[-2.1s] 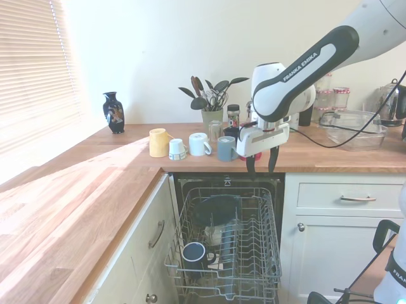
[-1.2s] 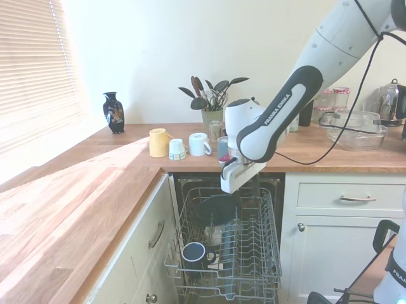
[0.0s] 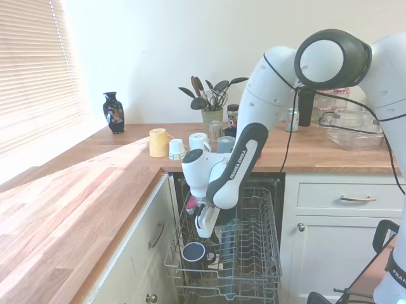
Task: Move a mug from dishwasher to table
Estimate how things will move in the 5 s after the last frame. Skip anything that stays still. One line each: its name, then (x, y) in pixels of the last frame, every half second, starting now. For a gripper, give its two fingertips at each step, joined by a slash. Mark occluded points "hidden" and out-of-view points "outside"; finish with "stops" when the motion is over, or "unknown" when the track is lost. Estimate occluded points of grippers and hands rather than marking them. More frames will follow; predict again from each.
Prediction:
dark blue mug: (197, 260) (197, 260) (197, 260) (197, 260) (197, 261) (196, 262) (195, 260) (192, 253) (189, 246) (190, 238) (196, 230)
robot gripper: (218, 243)/(225, 227) (212, 255)/(218, 238) (210, 263)/(215, 244) (211, 270)/(215, 251) (211, 274)/(215, 256) (209, 277)/(213, 260) (208, 274)/(212, 260) (205, 264)/(209, 253) (201, 255)/(206, 246) (201, 246)/(205, 239) (206, 238)/(210, 231)

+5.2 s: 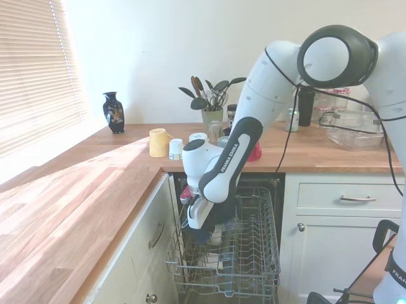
dark blue mug: (199, 227) (192, 207) (175, 193) (151, 183) (129, 176) (116, 177) (112, 180) (118, 184) (136, 174) stops
robot gripper: (207, 234)/(212, 227) (201, 216)/(206, 209) (184, 202)/(189, 196) (162, 192)/(166, 186) (140, 184)/(144, 178) (126, 185)/(129, 179) (120, 188)/(124, 182) (127, 195)/(130, 189) (144, 188)/(147, 183) (147, 186)/(150, 181) (143, 185)/(147, 179)

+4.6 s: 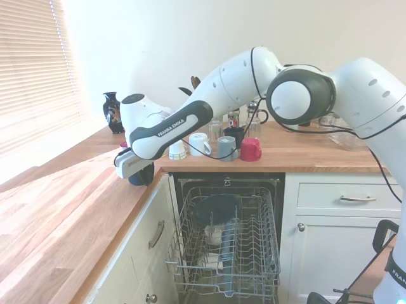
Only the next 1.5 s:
robot gripper: (147, 186)/(150, 181) (142, 184)/(147, 179) (143, 187)/(148, 181) (135, 186)/(148, 178)

